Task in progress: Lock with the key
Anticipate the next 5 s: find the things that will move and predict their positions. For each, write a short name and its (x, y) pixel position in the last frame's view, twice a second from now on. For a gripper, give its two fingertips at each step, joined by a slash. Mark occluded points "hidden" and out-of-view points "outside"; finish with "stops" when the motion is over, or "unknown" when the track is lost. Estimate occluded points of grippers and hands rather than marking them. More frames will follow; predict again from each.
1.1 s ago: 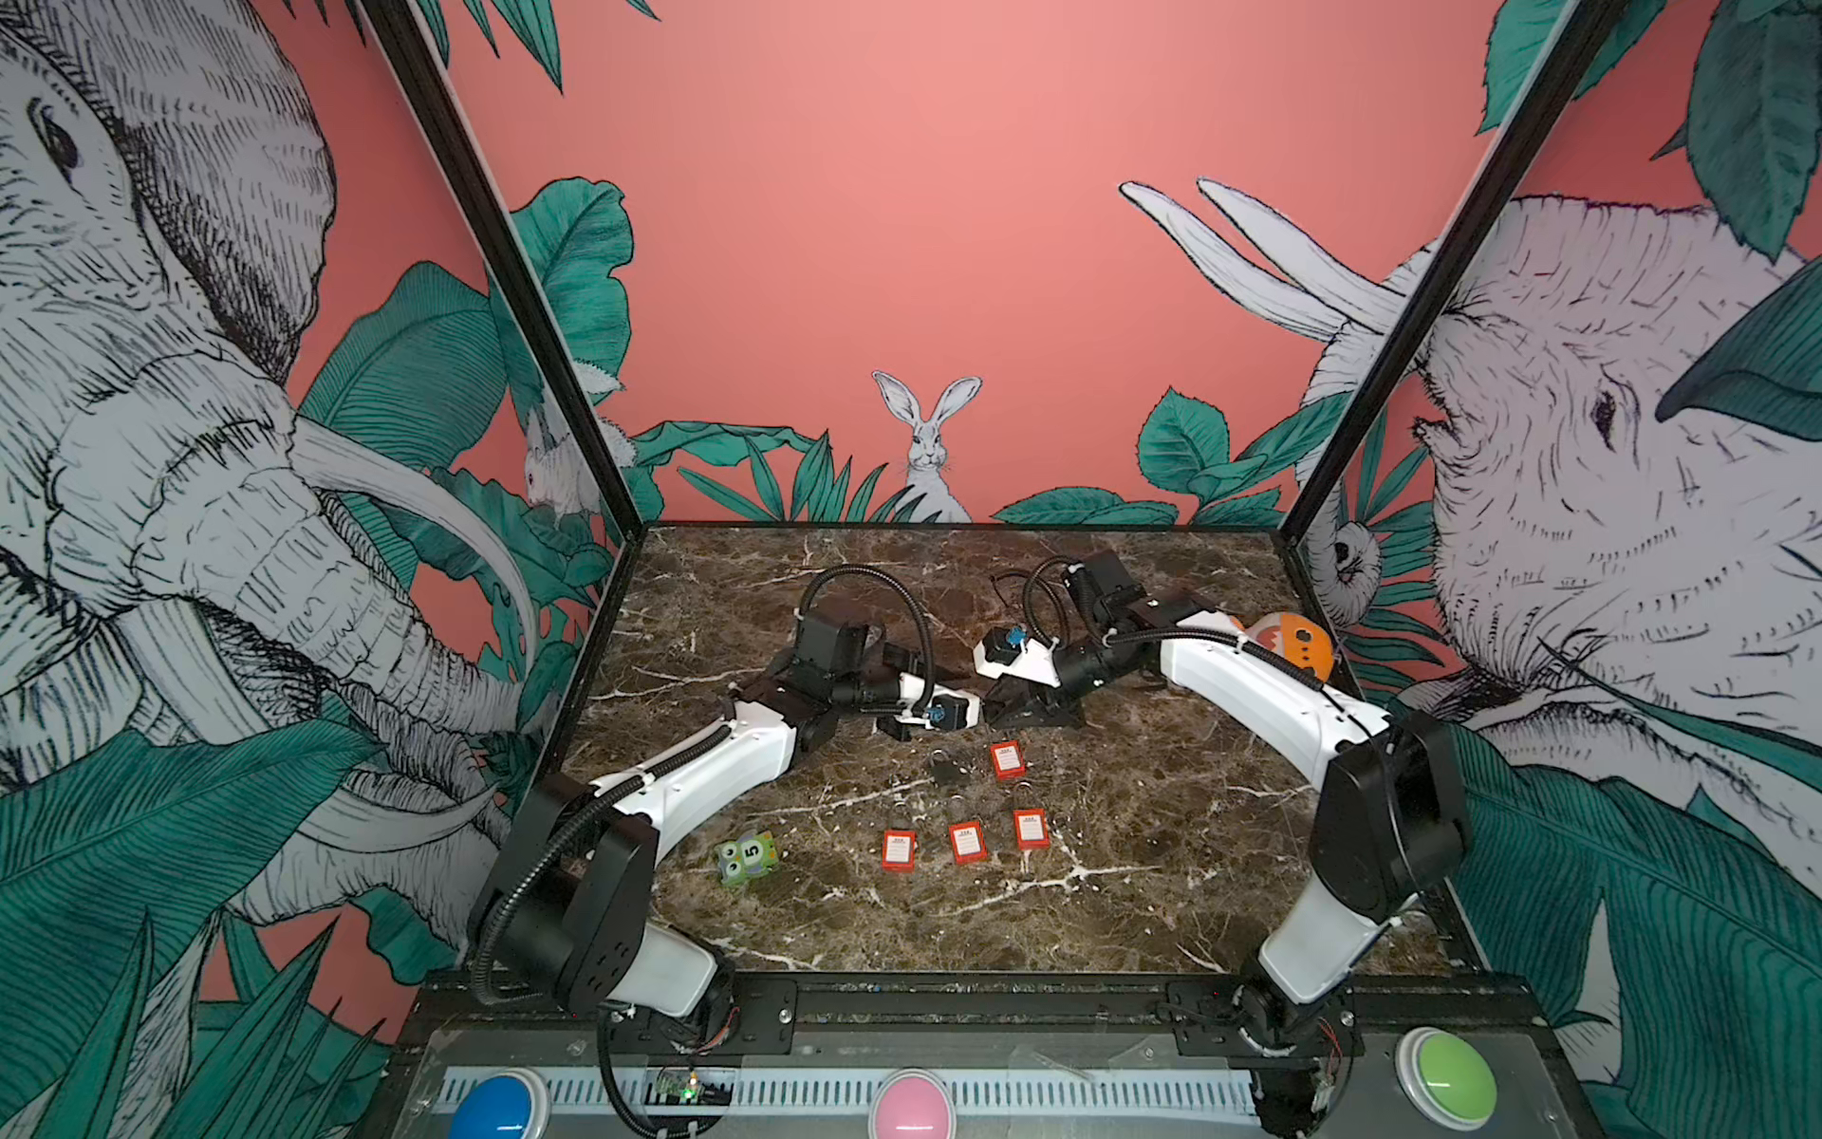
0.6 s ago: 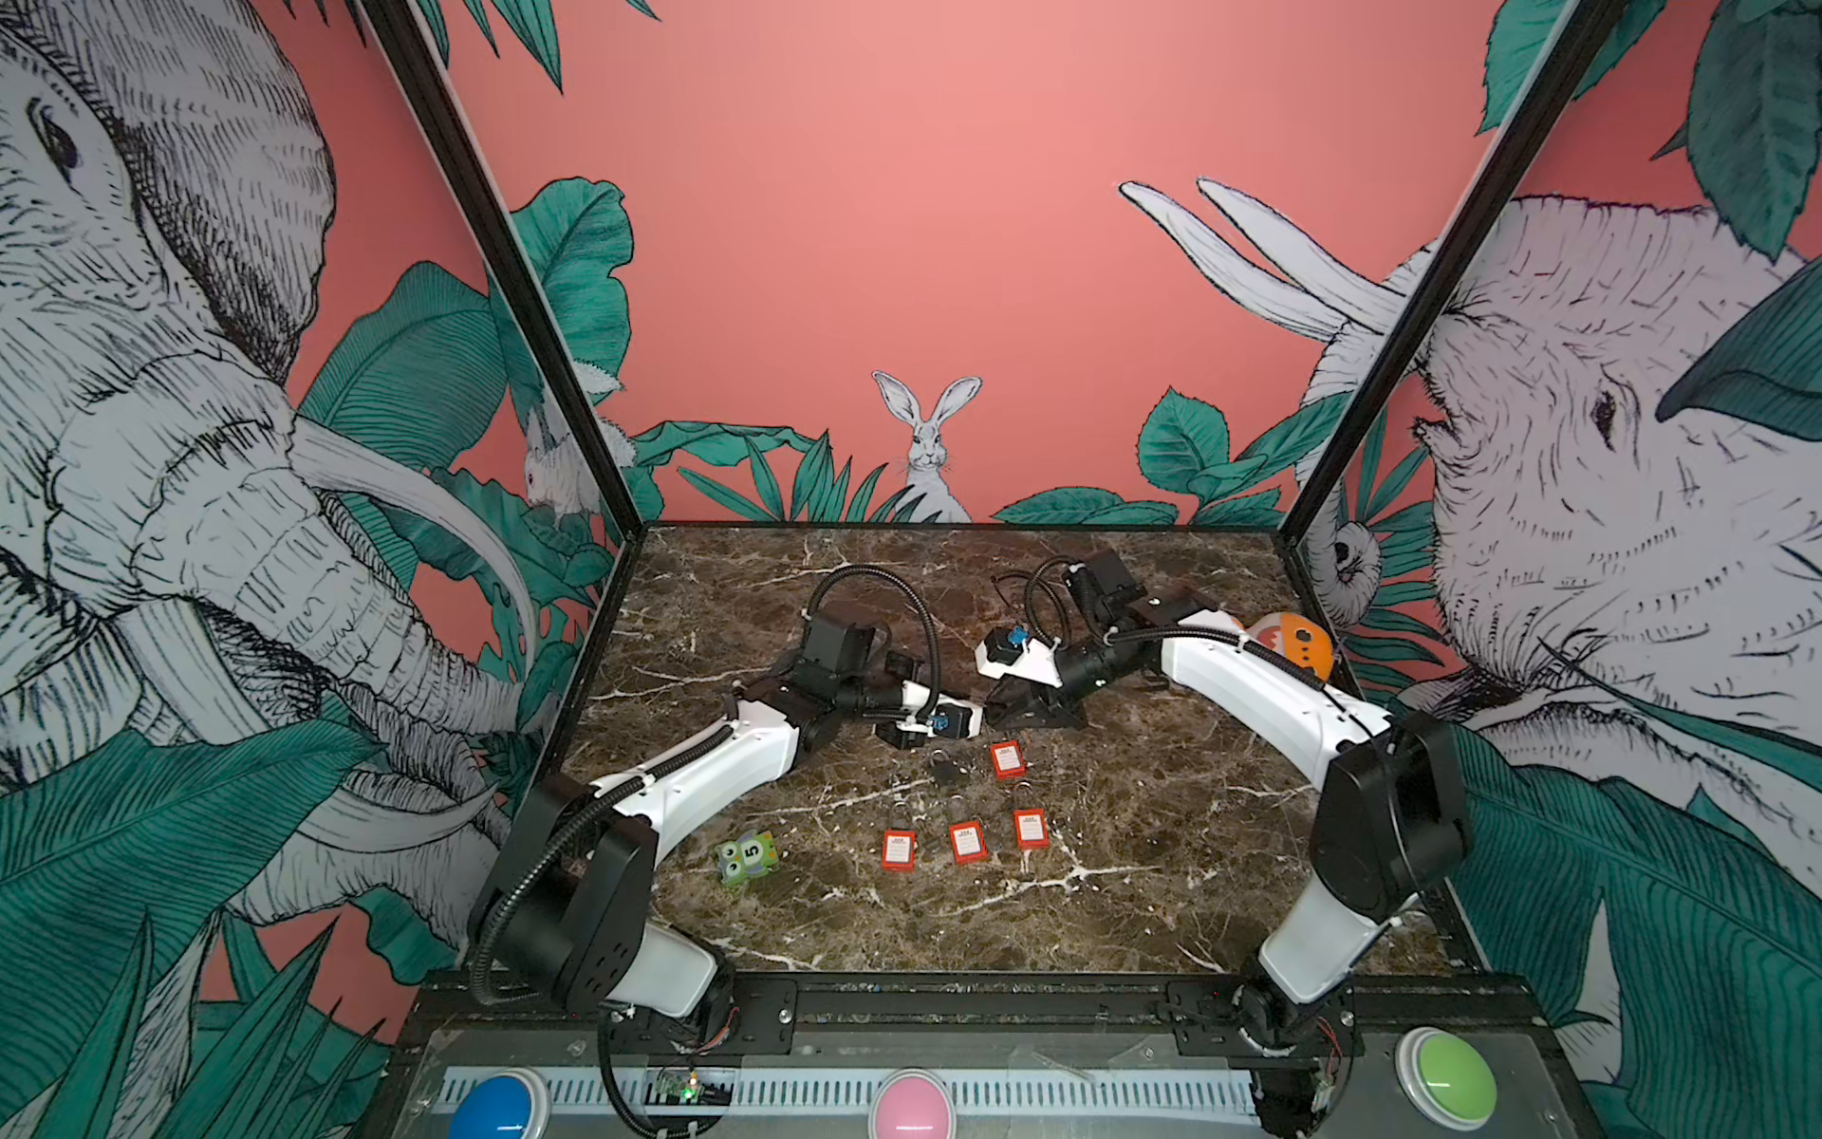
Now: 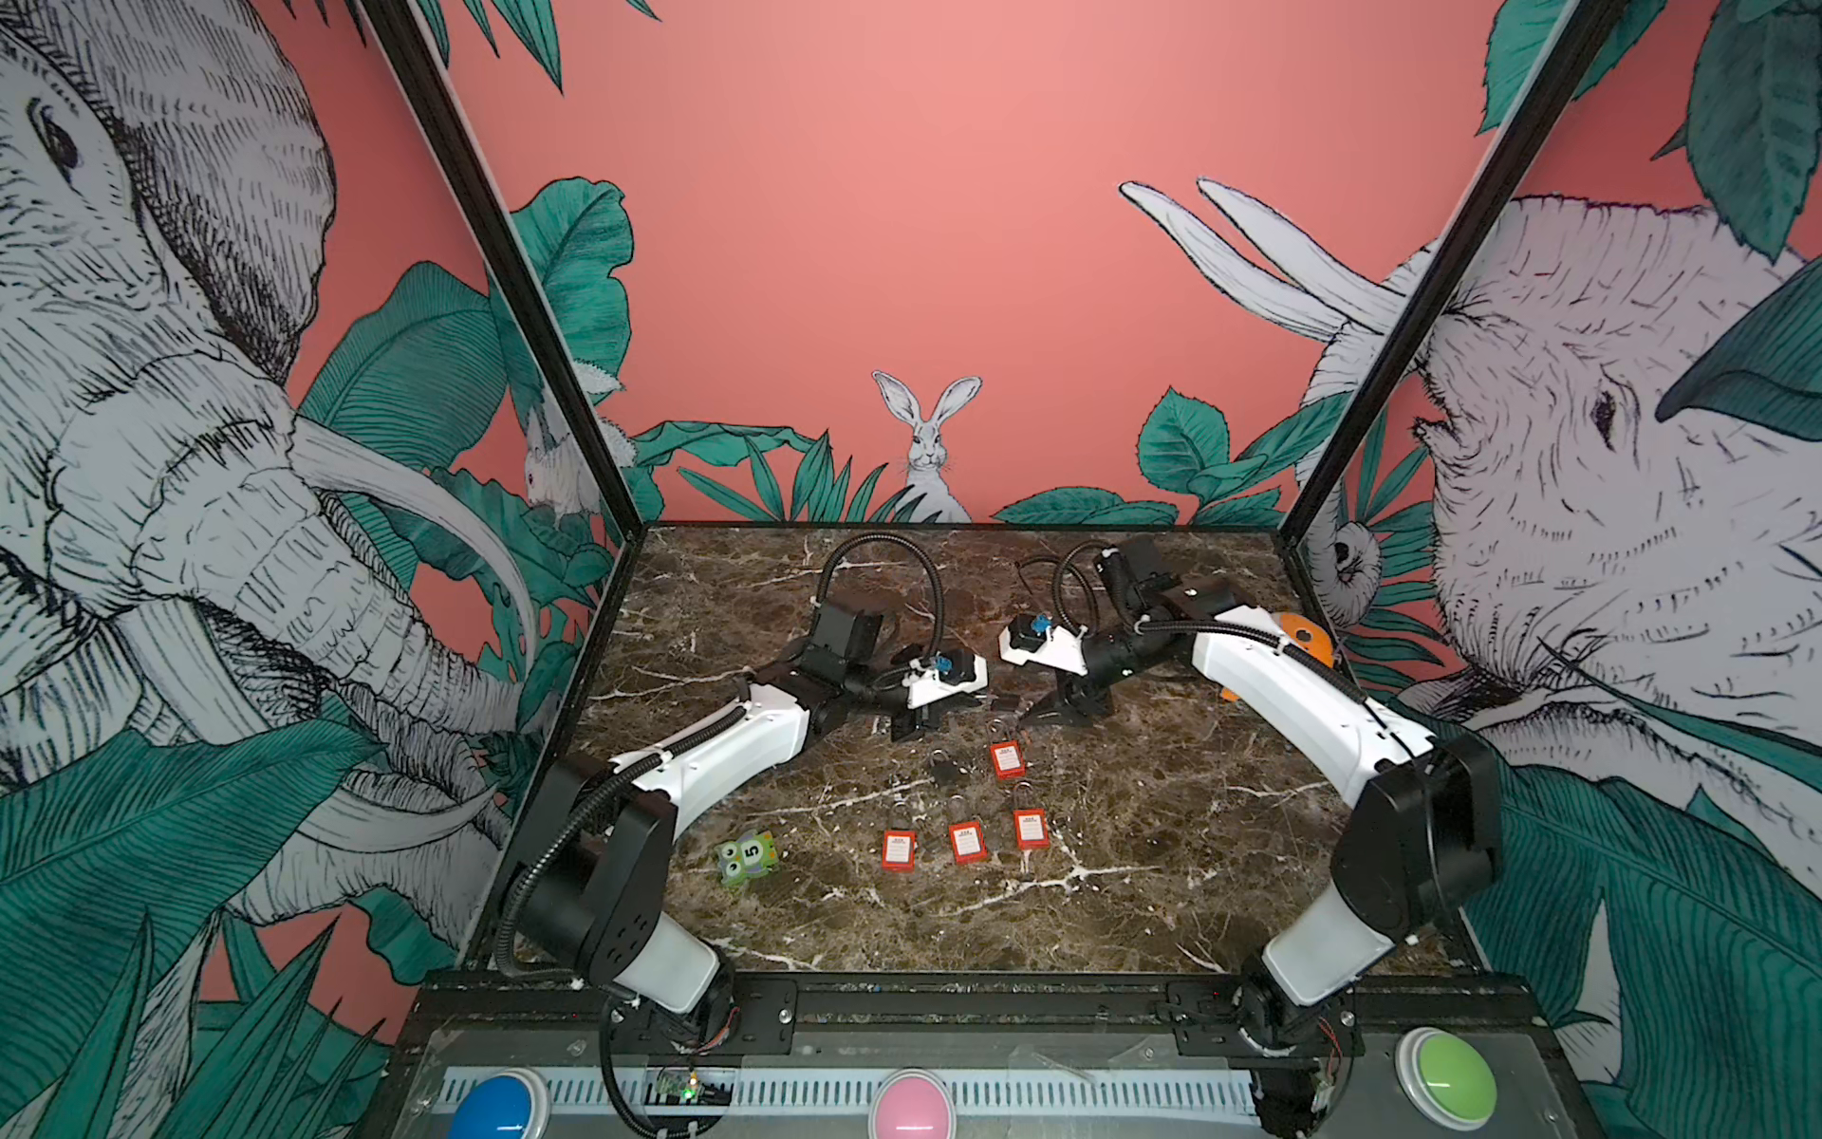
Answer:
small black padlock: (988, 712) (997, 703) (1000, 700) (1006, 696) (1009, 693) (1013, 697) (1015, 698) (1018, 698) (1022, 700) (1000, 708) (957, 737)
left gripper: (979, 718)/(982, 706) (988, 708)/(989, 697) (992, 706)/(994, 694) (997, 702)/(998, 690) (1000, 696)/(1003, 685) (1004, 700)/(1007, 691) (1006, 702)/(1009, 692) (1009, 703)/(1012, 693) (1014, 703)/(1016, 695) (992, 711)/(995, 700) (949, 739)/(955, 729)
right gripper: (1019, 718)/(1016, 709) (1023, 711)/(1021, 703) (1016, 708)/(1016, 700) (1015, 705)/(1015, 696) (1018, 703)/(1017, 694) (1052, 713)/(1050, 704) (1053, 713)/(1051, 704) (1045, 706)/(1045, 698) (1039, 706)/(1039, 698) (1065, 713)/(1065, 704) (1078, 727)/(1077, 715)

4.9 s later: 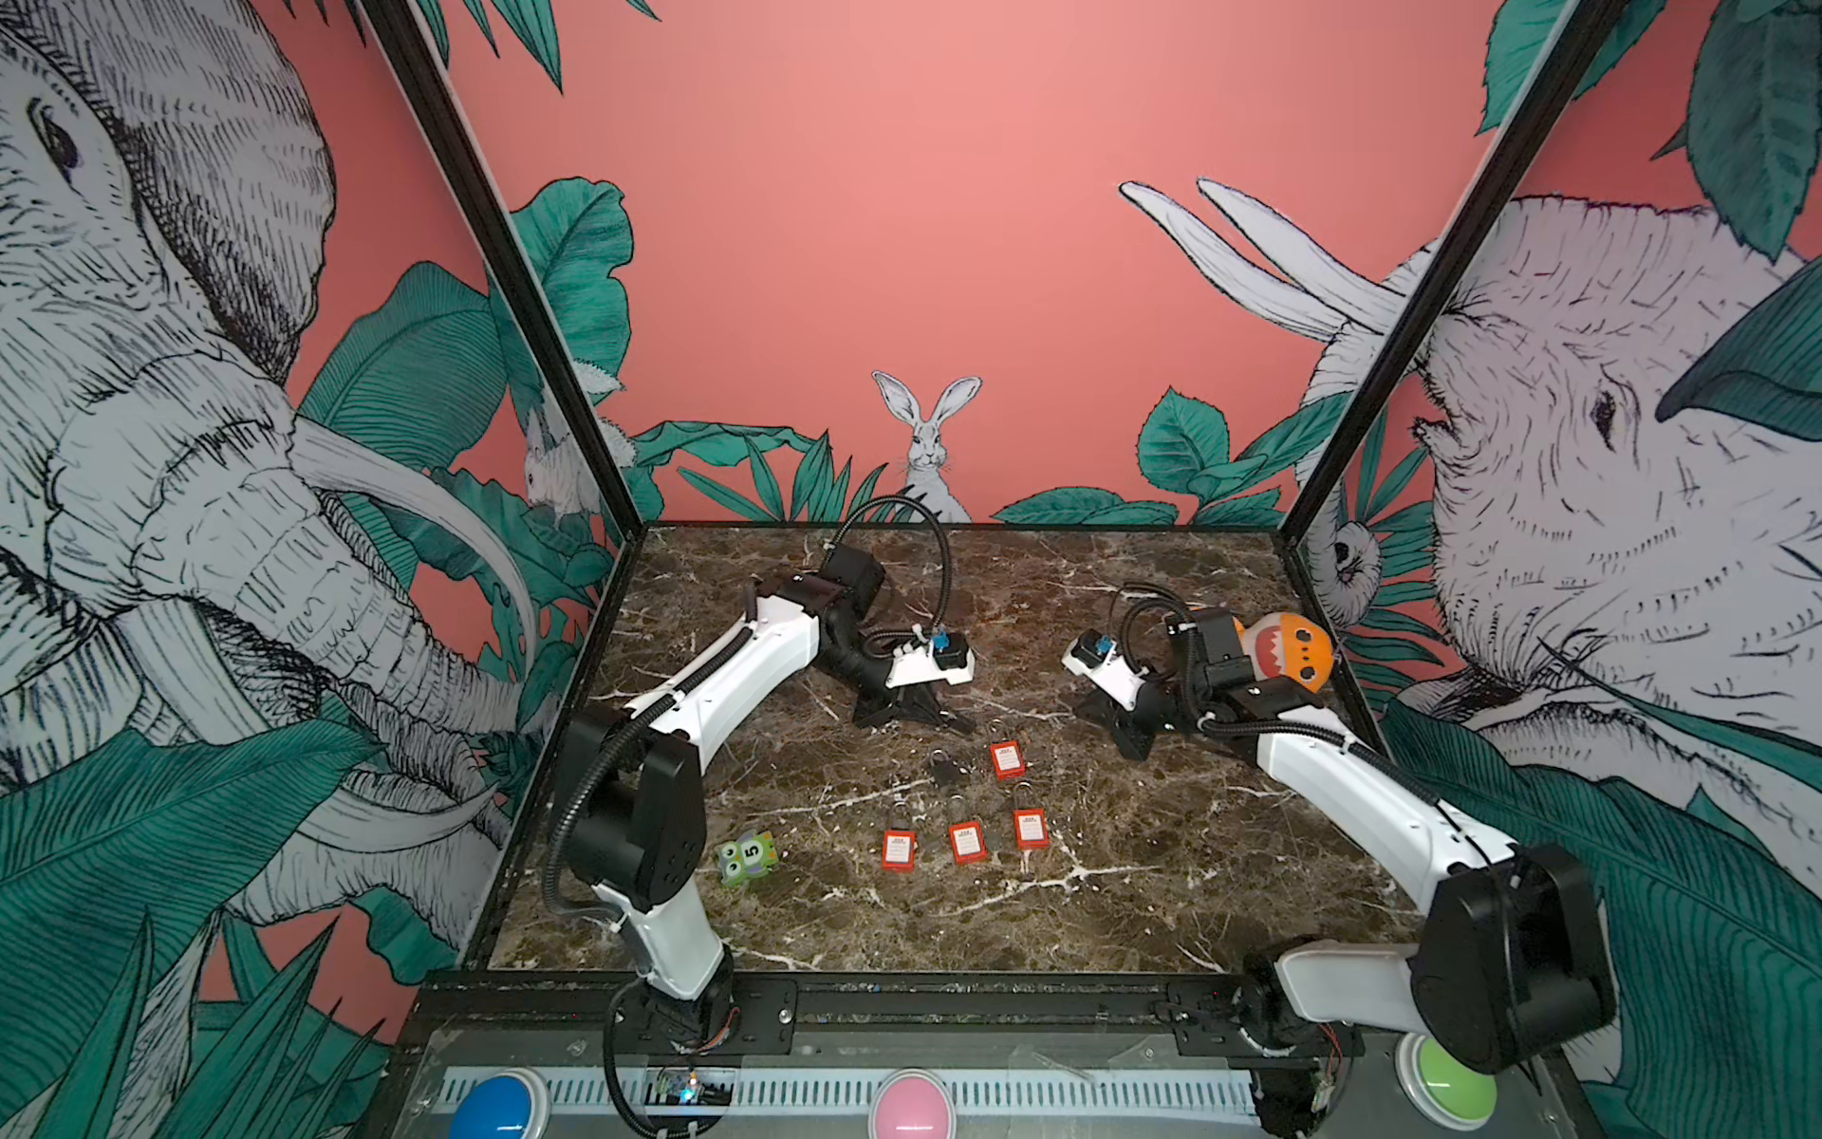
small black padlock: (971, 729) (902, 769) stops
left gripper: (962, 732)/(968, 720) (894, 769)/(905, 763) (877, 780)/(891, 777) (880, 777)/(894, 775) (874, 769)/(891, 763) (852, 720)/(867, 706) (833, 681)/(848, 659) (826, 685)/(848, 650) (815, 704)/(836, 667) (802, 734)/(815, 700) (794, 752)/(803, 720)
right gripper: (1076, 718)/(1076, 706) (1085, 763)/(1079, 752) (1082, 772)/(1076, 760) (1068, 775)/(1062, 763) (1045, 777)/(1039, 766) (991, 779)/(984, 766) (946, 780)/(936, 766) (933, 780)/(920, 764) (992, 772)/(981, 752) (1098, 760)/(1092, 734) (1162, 752)/(1159, 723)

